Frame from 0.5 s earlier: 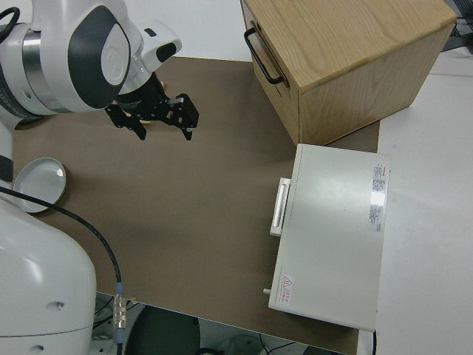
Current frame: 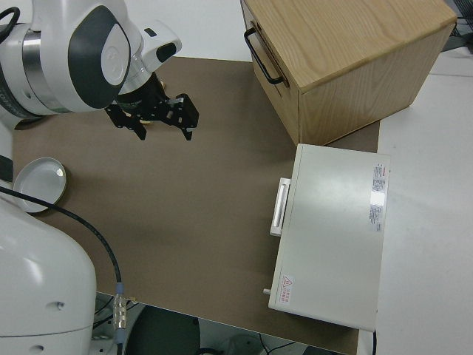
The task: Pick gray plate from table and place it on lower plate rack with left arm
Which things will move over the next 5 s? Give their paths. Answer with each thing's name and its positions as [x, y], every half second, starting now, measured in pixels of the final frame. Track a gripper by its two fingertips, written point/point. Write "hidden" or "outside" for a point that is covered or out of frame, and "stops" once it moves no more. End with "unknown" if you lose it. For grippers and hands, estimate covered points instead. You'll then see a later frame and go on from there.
gray plate: [40, 185] [40, 185] [40, 185] [40, 185] [40, 185] [40, 185] [39, 181] [36, 175] [35, 171] hidden hidden
left gripper: outside outside outside outside outside [24, 182]/[12, 185] [21, 179]/[11, 182] [14, 173]/[9, 176] [10, 169]/[7, 172] outside outside

